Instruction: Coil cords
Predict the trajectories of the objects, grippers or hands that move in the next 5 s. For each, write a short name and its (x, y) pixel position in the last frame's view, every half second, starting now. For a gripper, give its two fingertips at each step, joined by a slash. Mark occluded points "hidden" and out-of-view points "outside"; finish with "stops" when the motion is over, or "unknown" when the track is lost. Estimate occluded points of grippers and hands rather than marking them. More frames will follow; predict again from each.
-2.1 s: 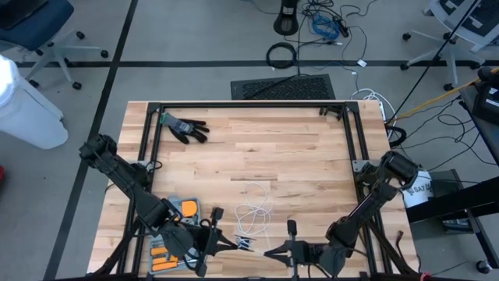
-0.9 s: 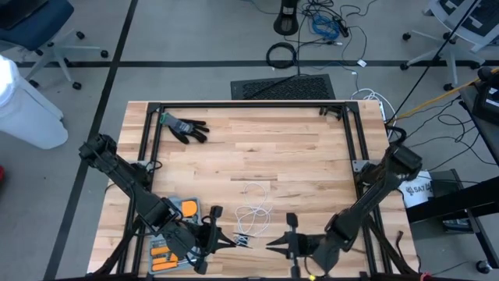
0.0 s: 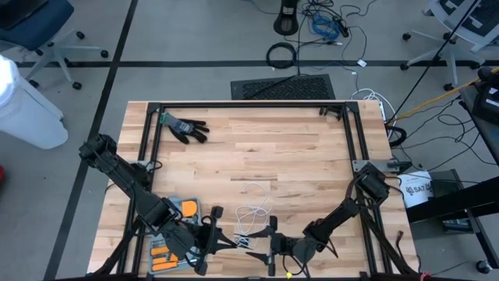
small dark spool: (243, 241) (243, 241) (242, 245) (241, 244) (235, 257) (238, 262) (239, 268) (240, 272) (241, 271) stops
robot's left gripper: (236, 246)/(236, 246) (237, 247)/(237, 247) (235, 249)/(235, 249) (233, 249)/(233, 250) (228, 260)/(228, 260) (229, 265)/(229, 266) (231, 268)/(231, 269) (231, 274)/(231, 275) (231, 274)/(231, 274) (233, 271)/(233, 272) (234, 269)/(234, 270)
robot's right gripper: (246, 251)/(247, 235) (239, 248)/(240, 235) (244, 249)/(244, 249) (255, 263)/(255, 263) (255, 258)/(255, 258) (242, 247)/(242, 247) (240, 251)/(239, 250) (253, 245)/(251, 240) (278, 268)/(278, 260) (245, 261)/(248, 249) (251, 258)/(252, 257)

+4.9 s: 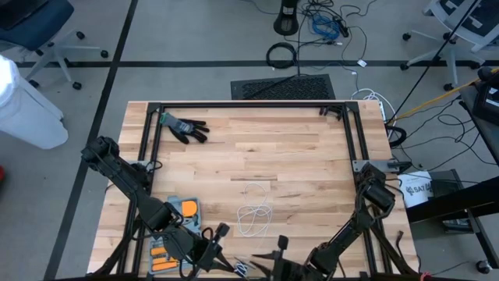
small dark spool: (242, 269) (245, 265) (245, 265) (245, 264) (246, 263) (246, 262) (246, 259) (247, 256) (245, 258) (243, 259) (247, 262)
robot's left gripper: (233, 270)/(233, 271) (236, 267)/(236, 268) (237, 266)/(237, 267) (237, 267)/(237, 267) (238, 265)/(238, 265) (238, 265)/(238, 265) (239, 262)/(238, 262) (238, 257)/(238, 257) (236, 262)/(236, 262) (235, 261)/(235, 262) (235, 269)/(235, 270)
robot's right gripper: (250, 259)/(252, 254) (254, 267)/(255, 263) (243, 255)/(247, 244) (254, 258)/(254, 258) (255, 262)/(256, 260) (246, 252)/(248, 246) (257, 267)/(257, 267) (260, 262)/(260, 262) (268, 262)/(268, 262) (263, 256)/(263, 256) (248, 245)/(248, 245)

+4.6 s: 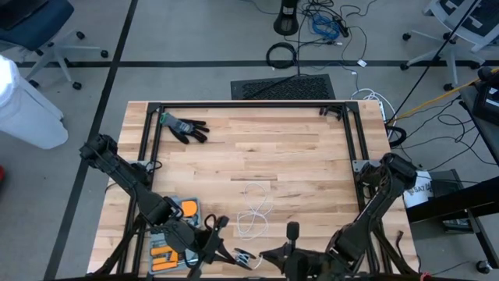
small dark spool: (243, 258) (248, 263) (252, 267) (254, 268) (256, 266) (258, 263) (258, 262) (258, 262) (260, 254) (258, 255) (251, 264)
robot's left gripper: (235, 262)/(235, 263) (237, 270)/(236, 271) (243, 269)/(243, 269) (245, 272)/(245, 272) (247, 269)/(247, 270) (250, 265)/(250, 265) (250, 265)/(250, 265) (250, 265)/(250, 266) (254, 257)/(253, 258) (254, 253)/(254, 253) (244, 266)/(244, 266)
robot's right gripper: (261, 254)/(261, 254) (246, 244)/(246, 244) (240, 247)/(240, 247) (242, 255)/(241, 252) (273, 254)/(273, 244) (260, 245)/(265, 235) (256, 232)/(261, 225) (255, 225)/(256, 224) (256, 245)/(256, 245) (265, 274)/(265, 274) outside

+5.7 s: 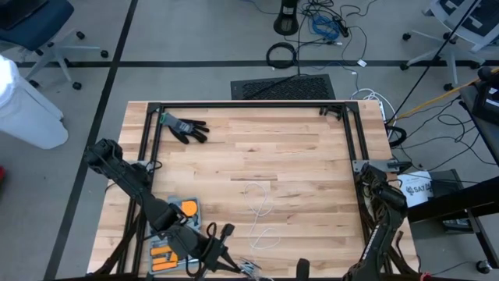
small dark spool: (249, 269) (244, 274) (242, 275) (241, 276) (239, 278) (239, 279) (239, 279) hidden hidden hidden (234, 278)
robot's left gripper: (240, 272)/(240, 272) (235, 278)/(234, 278) (233, 279)/(233, 279) (233, 279)/(233, 279) outside outside outside outside outside outside outside
robot's right gripper: outside outside (254, 267)/(254, 267) (248, 260)/(248, 260) (250, 257)/(250, 257) (249, 257)/(249, 257) (243, 261)/(243, 261) (229, 261)/(229, 261) (230, 261)/(230, 261) (230, 270)/(230, 270) (240, 278)/(240, 278)

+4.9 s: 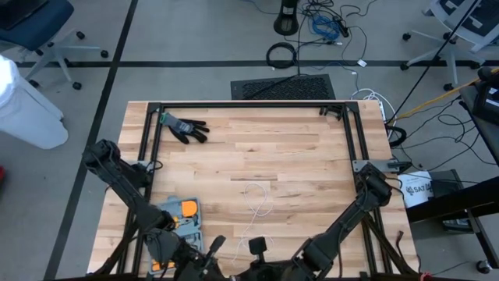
small dark spool: (233, 279) (238, 273) (237, 271) (236, 269) (235, 268) (234, 273) (234, 276) (233, 278) hidden hidden hidden
robot's left gripper: outside (229, 279)/(229, 279) (230, 269)/(230, 270) (229, 266)/(229, 266) (226, 272)/(226, 273) (225, 278)/(225, 278) (227, 279)/(227, 279) outside outside outside outside
robot's right gripper: (237, 277)/(237, 277) outside (261, 279)/(261, 279) (267, 279)/(267, 279) (254, 259)/(254, 259) (239, 256)/(239, 256) (227, 256)/(227, 256) (227, 263)/(227, 263) (226, 262)/(224, 257) (244, 257)/(243, 251) (253, 268)/(254, 262)

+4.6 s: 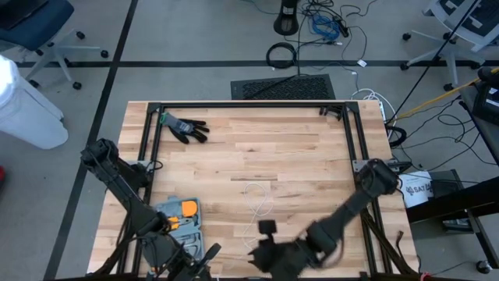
small dark spool: hidden hidden hidden (234, 276) (238, 271) (238, 265) (237, 268) (236, 272) (240, 272) (239, 275) (236, 277)
robot's left gripper: outside outside outside outside (232, 275)/(232, 275) (231, 267)/(231, 267) (229, 273)/(228, 274) (227, 277)/(227, 277) (230, 276)/(230, 276) (230, 279)/(230, 279) outside
robot's right gripper: (249, 260)/(249, 254) (249, 273)/(250, 265) (232, 263)/(235, 250) (235, 260)/(235, 260) outside (267, 276)/(267, 276) (243, 255)/(243, 255) (231, 251)/(231, 251) (229, 253)/(229, 253) (230, 255)/(228, 250) (233, 258)/(228, 247)

